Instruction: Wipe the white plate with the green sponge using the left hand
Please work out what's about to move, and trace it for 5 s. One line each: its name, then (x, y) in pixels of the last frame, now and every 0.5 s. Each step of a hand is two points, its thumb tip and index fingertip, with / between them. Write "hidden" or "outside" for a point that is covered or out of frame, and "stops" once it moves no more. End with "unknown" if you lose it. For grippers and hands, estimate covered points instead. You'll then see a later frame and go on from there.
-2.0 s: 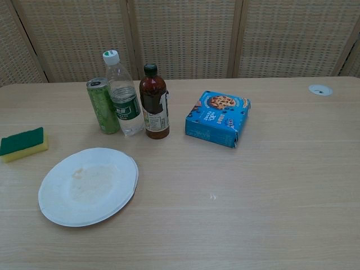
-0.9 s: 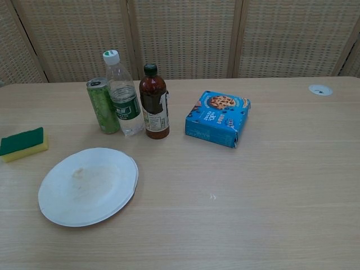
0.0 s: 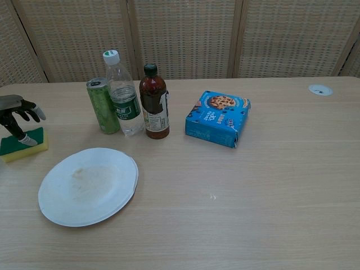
green and yellow sponge: (24, 145) (20, 147) (22, 132) (65, 145) (90, 162) (88, 167) (82, 151) (81, 162) (81, 155) (80, 161) (79, 172)
five-fingered robot hand: (36, 144)/(45, 119) (37, 150)/(43, 131) (42, 137)/(45, 118) (76, 155)/(90, 131) (99, 168)/(112, 144) (99, 169)/(108, 147) (92, 151)/(100, 129) (92, 163)/(100, 141) (92, 155)/(99, 134) (92, 161)/(98, 139) (92, 173)/(100, 151)

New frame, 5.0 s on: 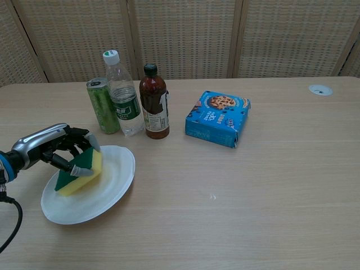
green and yellow sponge: (79, 172) (87, 175) (92, 170) (99, 155) (101, 174) (94, 159) (94, 168) (95, 158) (94, 163) (98, 156) (94, 175)
white plate: (88, 185) (94, 190) (94, 194) (94, 194) (94, 194) (94, 195) (93, 195) (93, 196) (92, 196) (91, 197) (88, 197)
five-fingered robot hand: (92, 173)/(100, 151) (103, 181)/(111, 158) (106, 177)/(116, 154) (114, 164)/(124, 141) (116, 182)/(126, 159) (110, 165)/(118, 142) (109, 175)/(117, 151) (110, 163)/(117, 140) (109, 168)/(115, 144) (112, 160)/(119, 137) (111, 180)/(116, 157)

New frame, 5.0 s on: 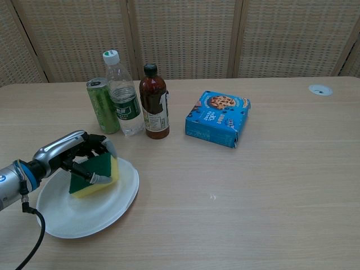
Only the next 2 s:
green and yellow sponge: (94, 175) (85, 151) (43, 134) (44, 149) (44, 149)
five-fingered robot hand: (111, 180)/(116, 157) (100, 157)/(107, 134) (55, 146)/(70, 118) (41, 155)/(67, 110) outside

